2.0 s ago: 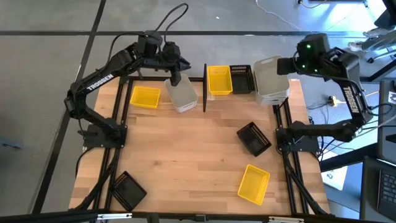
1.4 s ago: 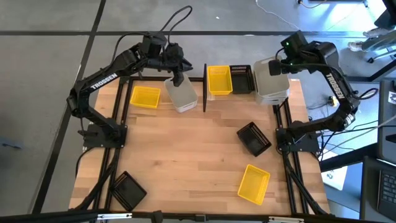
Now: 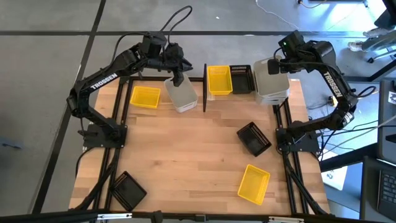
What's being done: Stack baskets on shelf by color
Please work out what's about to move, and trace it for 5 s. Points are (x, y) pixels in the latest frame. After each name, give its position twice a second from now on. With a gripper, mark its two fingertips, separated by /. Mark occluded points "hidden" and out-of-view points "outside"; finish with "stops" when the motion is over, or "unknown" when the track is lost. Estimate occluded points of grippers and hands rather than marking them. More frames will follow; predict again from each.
robot's right gripper: (283, 68)/(286, 68) (282, 68)/(285, 68) (283, 68)/(286, 68) (283, 70)/(286, 69) (275, 86)/(276, 83) (271, 96)/(272, 94) stops

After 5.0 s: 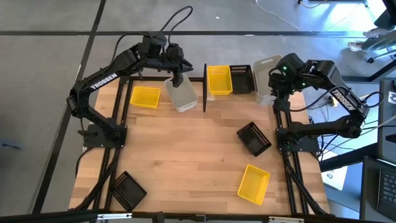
gray plastic basket: (270, 77) (270, 77) (270, 77) (270, 78) (269, 78) (270, 77) (273, 78) (275, 78) (275, 77) (275, 74) (274, 70)

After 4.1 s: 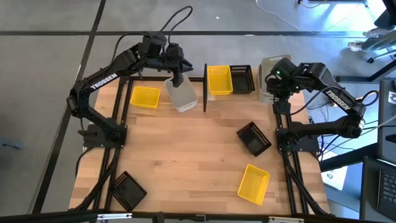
gray plastic basket: (275, 77) (275, 73) (274, 70) (276, 67) (278, 69) (279, 68) (279, 69) (278, 69) (275, 72) (272, 76) (274, 77)
robot's right gripper: (274, 94)/(274, 94) (274, 87)/(274, 87) (270, 87)/(270, 87) (274, 89)/(274, 89) (274, 89)/(274, 89) (276, 90)/(276, 90) (277, 88)/(277, 88) (277, 88)/(277, 88) (272, 92)/(272, 92) stops

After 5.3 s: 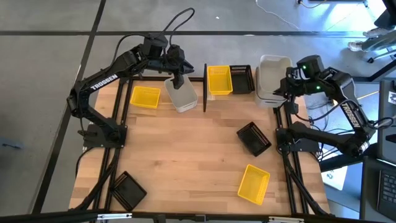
robot's left gripper: (193, 68)/(194, 70) (193, 68)/(194, 70) (193, 68)/(194, 70) (193, 68)/(194, 70) (193, 68)/(194, 70) (193, 68)/(194, 70) (190, 74)/(191, 76) (192, 79)/(193, 82) stops
robot's right gripper: (273, 94)/(273, 94) (271, 95)/(271, 94) (272, 91)/(272, 89) (272, 89)/(273, 86) (266, 105)/(266, 103) (268, 102)/(269, 100) (273, 113)/(274, 111) (279, 124)/(279, 123) (273, 122)/(273, 122) (281, 110)/(281, 110) (270, 99)/(270, 99)

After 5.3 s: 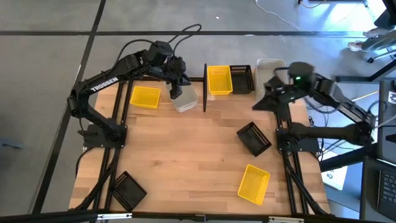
black plastic basket: (254, 139) (254, 139) (254, 139) (254, 139) (254, 139) (255, 139) (252, 138) (244, 135) (238, 115) (244, 83) (243, 81)
robot's right gripper: (253, 109)/(252, 109) (257, 132)/(257, 132) (252, 134)/(252, 133) (246, 139)/(248, 138) (243, 139)/(246, 138) (244, 144)/(247, 142) (245, 147)/(245, 146) (235, 143)/(235, 143) (227, 116)/(227, 116) (235, 76)/(235, 76) (237, 73)/(237, 73)

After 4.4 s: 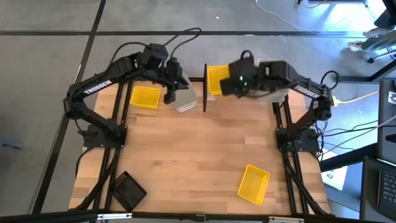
robot's right gripper: (232, 80)/(232, 80) (237, 72)/(237, 72) (234, 75)/(234, 74) (233, 75)/(235, 74) (228, 75)/(228, 74) (230, 76)/(230, 76) (234, 75)/(234, 75) (240, 73)/(240, 73) (243, 72)/(245, 72) (236, 77)/(239, 76) (237, 75)/(241, 74)

